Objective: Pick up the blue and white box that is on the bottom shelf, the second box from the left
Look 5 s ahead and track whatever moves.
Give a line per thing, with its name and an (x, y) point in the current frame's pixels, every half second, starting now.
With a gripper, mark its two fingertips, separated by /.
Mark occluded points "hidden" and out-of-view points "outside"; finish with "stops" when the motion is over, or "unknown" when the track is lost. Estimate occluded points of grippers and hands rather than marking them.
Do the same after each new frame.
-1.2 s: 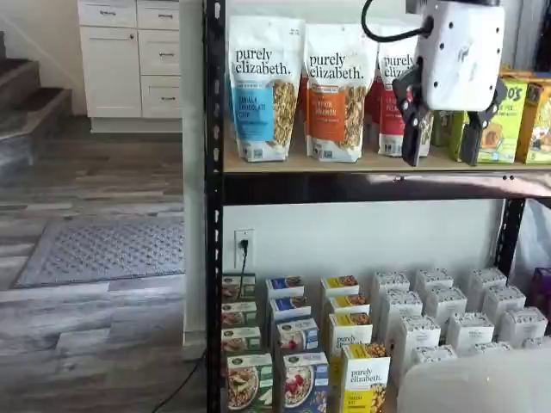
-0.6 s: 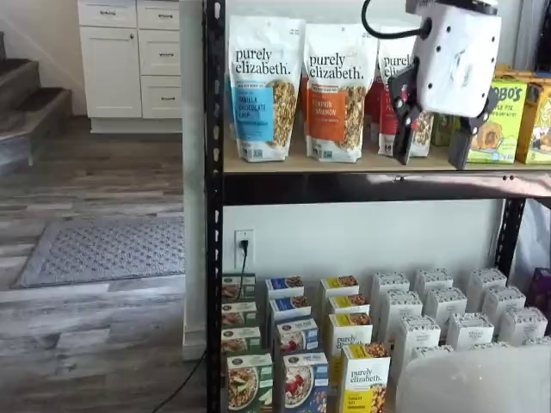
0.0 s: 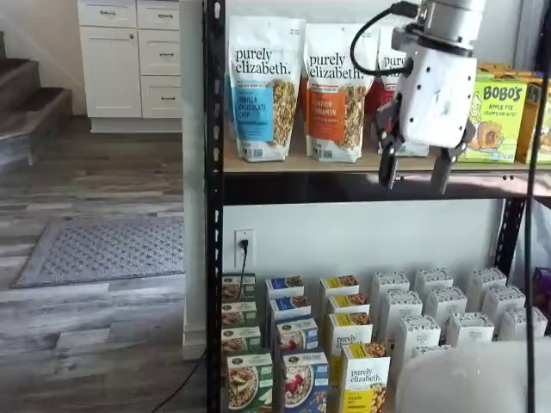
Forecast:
white gripper with black fingers: (387, 188)/(440, 193) (372, 218)/(421, 222) (353, 251)/(400, 253) (336, 279)/(381, 280) (328, 299)/(372, 301) (319, 323)/(361, 324) (311, 344)/(352, 342) (305, 360)/(344, 356) (303, 365)/(341, 361) (301, 368)/(339, 363) (300, 371)/(337, 366)

